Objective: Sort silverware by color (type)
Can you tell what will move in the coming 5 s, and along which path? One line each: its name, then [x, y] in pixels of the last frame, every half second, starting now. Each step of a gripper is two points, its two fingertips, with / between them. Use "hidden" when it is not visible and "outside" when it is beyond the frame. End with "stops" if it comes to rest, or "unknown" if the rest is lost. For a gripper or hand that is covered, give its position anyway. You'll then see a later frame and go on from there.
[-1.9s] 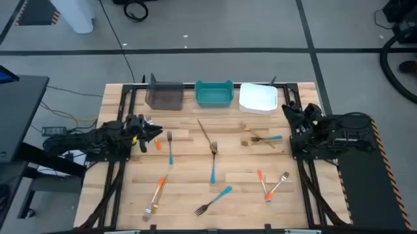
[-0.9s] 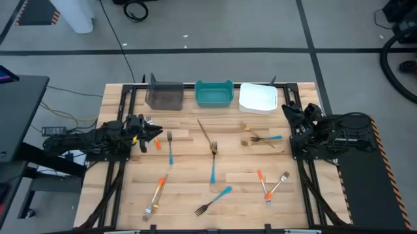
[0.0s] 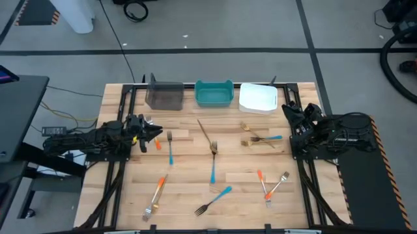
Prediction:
robot's left gripper: [162, 128]/[163, 131] [162, 128]/[163, 131] [162, 128]/[163, 131] [162, 126]/[162, 129] [162, 126]/[162, 129] [161, 121]/[161, 124] [150, 106]/[150, 107] [144, 99]/[144, 102] [150, 96]/[152, 98] [151, 97]/[153, 99] [152, 100]/[154, 102]
robot's right gripper: [284, 108]/[282, 105] [284, 108]/[282, 105] [284, 108]/[282, 105] [284, 108]/[282, 105] [284, 104]/[282, 101] [286, 102]/[284, 100] [286, 100]/[284, 98] [285, 100]/[283, 98] [276, 98]/[277, 95] [261, 117]/[263, 114] [261, 134]/[262, 131]

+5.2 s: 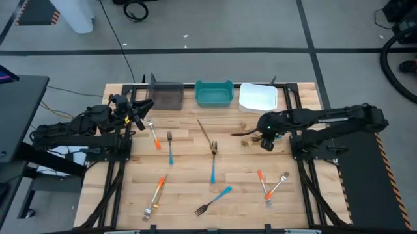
blue-handled fork: [267, 138] [267, 138] [267, 138] [267, 138] [264, 135] [260, 111] [257, 100] stops
robot's left gripper: [152, 100]/[154, 102] [152, 100]/[154, 103] [152, 100]/[154, 103] [153, 101]/[154, 103] [152, 101]/[154, 103] [151, 100]/[153, 102] [151, 100]/[153, 102] [152, 102]/[154, 104] [155, 125]/[157, 126] [149, 124]/[152, 124] [149, 126]/[152, 125]
robot's right gripper: [261, 137]/[262, 134] [262, 141]/[263, 137] [262, 138]/[263, 135] [262, 137]/[262, 137] [261, 135]/[261, 135] [247, 100]/[247, 100] [256, 95]/[256, 94] [258, 95]/[260, 93] [257, 79]/[259, 77] stops

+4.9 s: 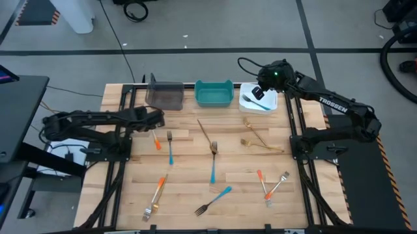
orange-handled fork: [154, 135] [154, 135] [153, 135] [155, 118] [158, 96] [160, 90] [164, 94] [167, 98] hidden hidden hidden
robot's left gripper: [148, 125]/[152, 124] [151, 129]/[154, 128] [153, 129]/[154, 129] [162, 124]/[162, 124] [164, 82]/[165, 83] [165, 85]/[166, 86] [168, 86]/[169, 87] [171, 85]/[172, 88] [186, 95]/[188, 98] [198, 108]/[200, 112] [200, 115]/[202, 118]
robot's right gripper: [256, 79]/[259, 77] [256, 80]/[259, 77] [256, 80]/[259, 77] [256, 81]/[258, 78] [254, 81]/[256, 79] [252, 83]/[254, 81] [252, 83]/[254, 81] [251, 89]/[253, 87] [259, 117]/[261, 116] [259, 127]/[262, 125] [255, 129]/[258, 126]

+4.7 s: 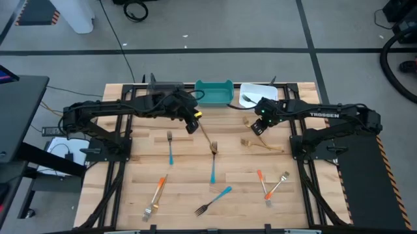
gold fork: [256, 133] [256, 133] [256, 133] [257, 133] [248, 125] [229, 101] [227, 84] [226, 83] [226, 82] [223, 76] [218, 71]
robot's left gripper: [199, 113]/[201, 116] [200, 115]/[202, 118] [201, 114]/[203, 117] [201, 114]/[202, 117] [200, 113]/[202, 116] [206, 97]/[208, 98] [210, 81]/[212, 81] [211, 75]/[213, 76] [216, 72]/[218, 73] [214, 68]/[214, 68] [207, 59]/[207, 59]
robot's right gripper: [256, 126]/[260, 123] [254, 130]/[257, 127] [253, 133]/[256, 130] [255, 132]/[255, 131] [245, 124]/[245, 124] [222, 97]/[222, 96] [223, 83]/[223, 82] [222, 82]/[222, 82] [223, 84]/[223, 84] [223, 82]/[223, 81] [230, 71]/[232, 68]

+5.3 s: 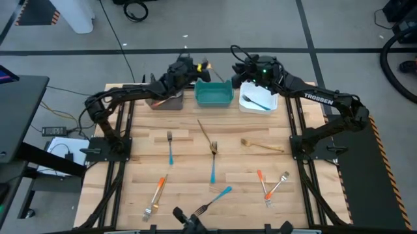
gold fork: [214, 72] [214, 82] [214, 90] stops
robot's left gripper: [206, 63]/[207, 63] [209, 73]/[209, 73] [209, 78]/[211, 78] [212, 82]/[214, 82] [203, 76]/[204, 78] [177, 116]/[178, 119] [167, 137]/[170, 138] [170, 139]/[172, 139] [168, 141]/[171, 141] [171, 143]/[173, 144] [169, 143]/[169, 143]
robot's right gripper: [233, 66]/[236, 65] [234, 65]/[237, 63] [234, 66]/[237, 64] [235, 67]/[237, 65] [234, 96]/[235, 94] [237, 116]/[238, 113] stops

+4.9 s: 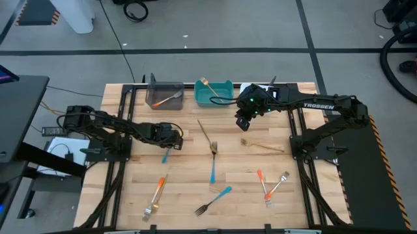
blue-handled fork: [169, 148] [179, 140] [196, 119] [208, 106] [211, 103] [213, 100] [240, 92] [256, 95] [258, 97] stops
robot's left gripper: [169, 143]/[169, 143] [182, 134]/[183, 134] [205, 106]/[205, 106] [210, 98]/[210, 98] [213, 97]/[213, 97] [212, 95]/[213, 95] [209, 86]/[211, 88] [202, 87]/[204, 89] [199, 85]/[201, 88] stops
robot's right gripper: [235, 117]/[237, 114] [234, 116]/[235, 113] [222, 111]/[223, 108] [216, 90]/[218, 86] [212, 93]/[214, 90] [213, 87]/[213, 87] [238, 77]/[238, 77] [252, 88]/[252, 87] [253, 90]/[255, 88] [255, 90]/[257, 88] [252, 100]/[254, 97]

